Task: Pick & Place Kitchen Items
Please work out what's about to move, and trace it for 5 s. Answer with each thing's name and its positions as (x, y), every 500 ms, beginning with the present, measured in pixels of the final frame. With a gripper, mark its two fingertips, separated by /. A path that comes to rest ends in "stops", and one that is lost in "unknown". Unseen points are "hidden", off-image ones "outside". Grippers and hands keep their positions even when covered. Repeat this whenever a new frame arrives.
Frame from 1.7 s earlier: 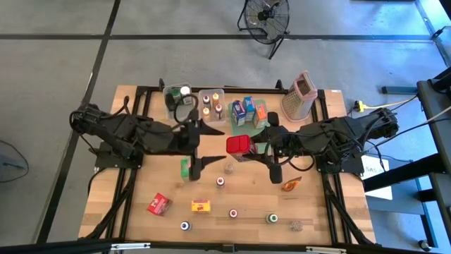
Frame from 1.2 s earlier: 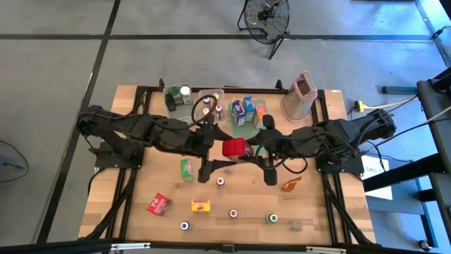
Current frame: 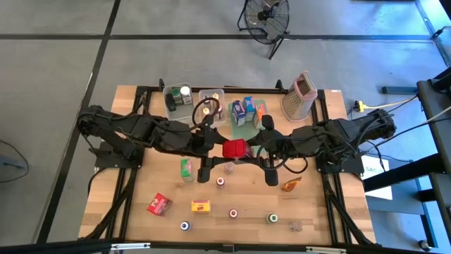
red-lidded spice jar: (237, 150) (235, 151) (214, 138) (192, 126) (179, 120) (168, 115) (165, 110) stops
robot's left gripper: (235, 145)/(235, 158) (235, 146)/(235, 159) (227, 139)/(229, 151) (193, 120)/(198, 130) (162, 110)/(169, 118) (160, 110)/(168, 113) (162, 108)/(170, 108) (167, 107)/(175, 107) (163, 108)/(171, 108) stops
robot's right gripper: (239, 159)/(239, 147) (240, 163)/(240, 146) (251, 159)/(250, 139) (264, 166)/(263, 147) (263, 159)/(263, 141) (256, 143)/(258, 124) (251, 136)/(252, 118) (251, 141)/(251, 124) (251, 140)/(251, 122) (251, 137)/(251, 119) (250, 135)/(250, 117)

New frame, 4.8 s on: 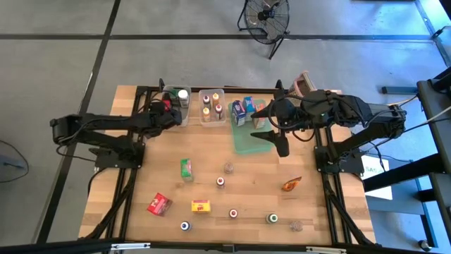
robot's left gripper: (161, 110)/(170, 110) (161, 109)/(170, 109) (163, 110)/(171, 110) (162, 110)/(173, 111) (161, 106)/(172, 106) (172, 102)/(180, 108) (178, 109)/(182, 119) (184, 123)/(185, 138) (178, 129)/(177, 144) (177, 134)/(176, 149) (169, 138)/(168, 153)
robot's right gripper: (250, 134)/(250, 117) (250, 135)/(250, 117) (251, 136)/(251, 119) (251, 136)/(251, 119) (251, 137)/(251, 120) (255, 141)/(255, 124) (262, 161)/(260, 145) (256, 181)/(254, 165) (247, 183)/(246, 167) (234, 175)/(232, 159) (227, 180)/(225, 166)

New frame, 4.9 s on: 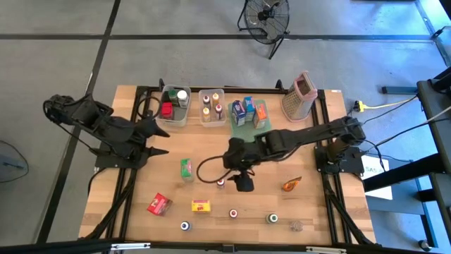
small red bottle with white cap: (221, 183) (221, 183) (221, 183) (221, 183) (221, 183) (221, 183) (221, 183) (221, 183) hidden hidden (211, 164)
robot's left gripper: (170, 137)/(169, 152) (168, 139)/(166, 155) (168, 139)/(166, 155) (169, 139)/(166, 155) (169, 139)/(166, 155) (169, 139)/(166, 155) (169, 139)/(167, 155) (169, 139)/(167, 155) (168, 141)/(166, 156) (183, 139)/(182, 155) (208, 148)/(206, 165)
robot's right gripper: (228, 179)/(226, 164) (221, 186)/(219, 172) (222, 186)/(220, 172) (220, 188)/(218, 174) (224, 187)/(223, 174) (221, 189)/(221, 176) (220, 189)/(220, 177) (221, 186)/(220, 180) (225, 182)/(225, 176) (213, 171)/(214, 164) (211, 167)/(211, 159)

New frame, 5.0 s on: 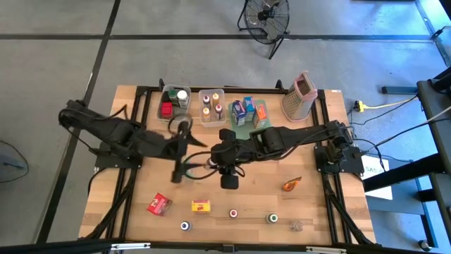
small red bottle with white cap: (211, 164) (213, 160) (212, 157) (213, 156) (213, 155) (213, 153) stops
robot's left gripper: (208, 148)/(206, 165) (215, 149)/(214, 164) (219, 148)/(217, 164) (217, 142)/(216, 158) (217, 141)/(216, 157) (217, 141)/(217, 156) (219, 140)/(219, 155) (220, 142)/(220, 155) stops
robot's right gripper: (211, 167)/(211, 159) (213, 164)/(212, 156) (213, 160)/(213, 152) stops

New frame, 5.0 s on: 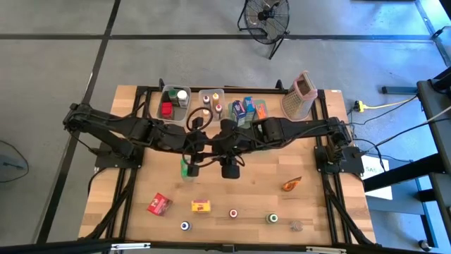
small red bottle with white cap: (215, 151) (214, 148) (204, 131) (202, 117) (204, 108) (209, 107) (212, 108) (210, 110) (209, 113) stops
robot's left gripper: (220, 146)/(220, 153) (219, 143)/(218, 150) (207, 127)/(208, 134) (202, 106)/(204, 112) (204, 104)/(206, 109) (210, 102)/(213, 106) (213, 103)/(216, 106) (211, 107)/(213, 110) (209, 109)/(212, 112) (209, 113)/(211, 116) (206, 113)/(209, 116)
robot's right gripper: (213, 161)/(213, 149) (216, 162)/(217, 147) (223, 160)/(225, 145) (227, 164)/(229, 149) (230, 166)/(232, 151) (234, 161)/(235, 146) (237, 157)/(238, 142) (238, 155)/(239, 140) (234, 150)/(235, 136) stops

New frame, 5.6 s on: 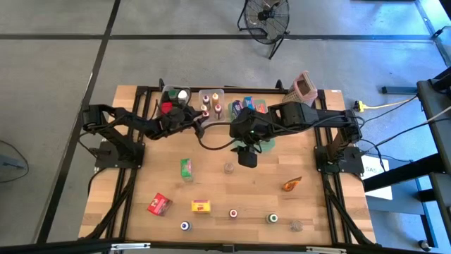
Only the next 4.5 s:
robot's left gripper: (206, 113)/(208, 116) (206, 113)/(209, 118) (207, 112)/(210, 116) (208, 114)/(211, 118) (205, 105)/(208, 110) (192, 112)/(192, 119) (177, 131)/(170, 138) (167, 146)/(155, 153) (164, 137)/(151, 144) (166, 130)/(148, 141)
robot's right gripper: (231, 150)/(233, 136) (231, 150)/(232, 136) (231, 150)/(232, 136) (229, 150)/(230, 136) (229, 153)/(230, 138) (226, 156)/(226, 142) (213, 164)/(213, 149) (199, 172)/(202, 157) (192, 179)/(195, 165) (193, 179)/(196, 165)

